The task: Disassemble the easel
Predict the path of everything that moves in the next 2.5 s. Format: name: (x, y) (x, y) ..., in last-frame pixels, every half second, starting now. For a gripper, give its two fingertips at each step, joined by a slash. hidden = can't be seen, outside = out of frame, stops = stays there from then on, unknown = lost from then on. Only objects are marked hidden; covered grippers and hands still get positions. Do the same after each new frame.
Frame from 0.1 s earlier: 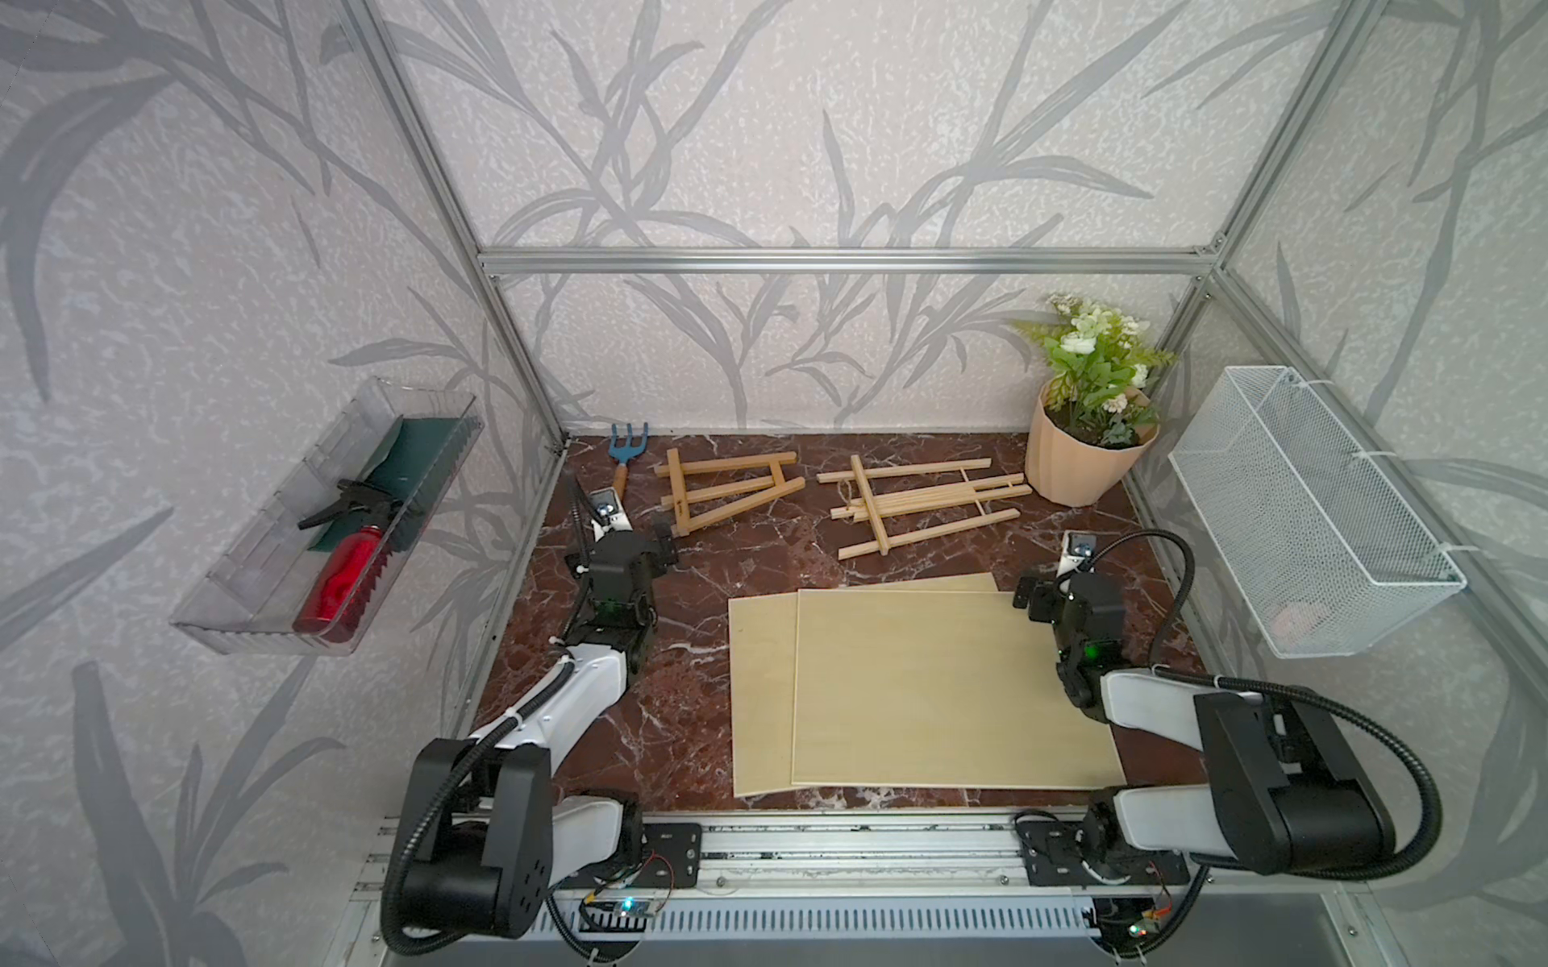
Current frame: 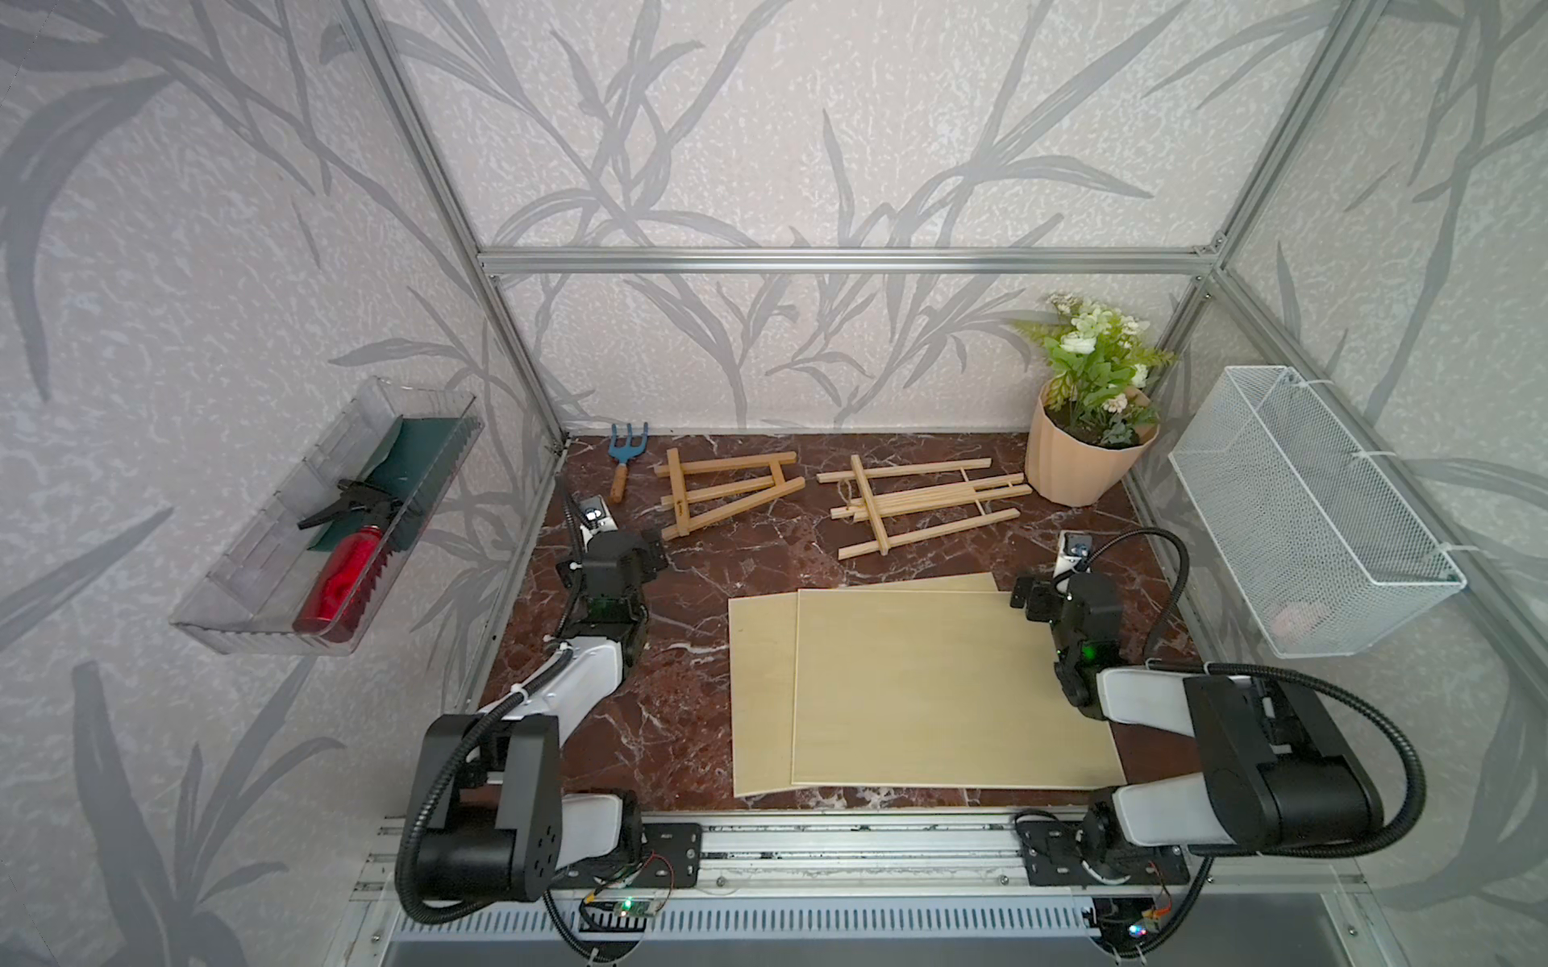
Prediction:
robot's left gripper: (575, 548)/(637, 528) (563, 553)/(624, 529) (568, 552)/(629, 531) (584, 563)/(645, 545) (603, 570)/(663, 560) (604, 569)/(664, 560)
robot's right gripper: (1024, 565)/(1086, 571) (1012, 560)/(1072, 561) (1000, 565)/(1058, 562) (992, 567)/(1048, 559) stops

